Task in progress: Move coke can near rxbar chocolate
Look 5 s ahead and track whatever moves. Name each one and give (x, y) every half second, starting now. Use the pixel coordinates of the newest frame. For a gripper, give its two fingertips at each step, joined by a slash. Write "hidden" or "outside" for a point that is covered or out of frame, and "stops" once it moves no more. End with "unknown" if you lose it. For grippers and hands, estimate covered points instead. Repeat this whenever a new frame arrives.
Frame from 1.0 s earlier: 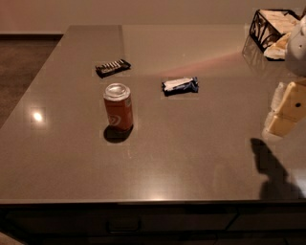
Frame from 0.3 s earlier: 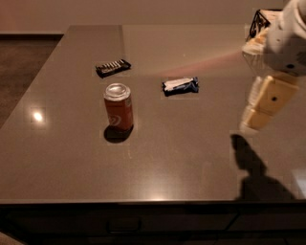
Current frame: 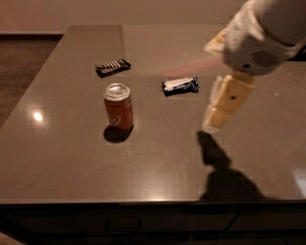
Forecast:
red coke can: (119, 108) (119, 108) (119, 108) (119, 108) (119, 108) (118, 105) (118, 97) (111, 76) (105, 58) (106, 60) (110, 64)
robot gripper: (208, 129)/(206, 49) (158, 131)/(157, 57) (123, 132)/(127, 64) (114, 129)/(121, 69) (108, 122)/(111, 75) (106, 111)/(107, 85) (104, 100)/(105, 77) (96, 76)/(99, 54) (89, 56)/(94, 37) (90, 57)/(96, 39) (95, 59)/(100, 43)

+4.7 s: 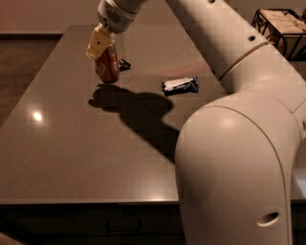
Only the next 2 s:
red coke can: (107, 61) (112, 66) (119, 66) (126, 64) (129, 64)
robot gripper: (91, 57)/(96, 40) (97, 61)/(103, 45) (105, 60)/(111, 45) (111, 59)/(118, 42) (111, 62)/(120, 37)

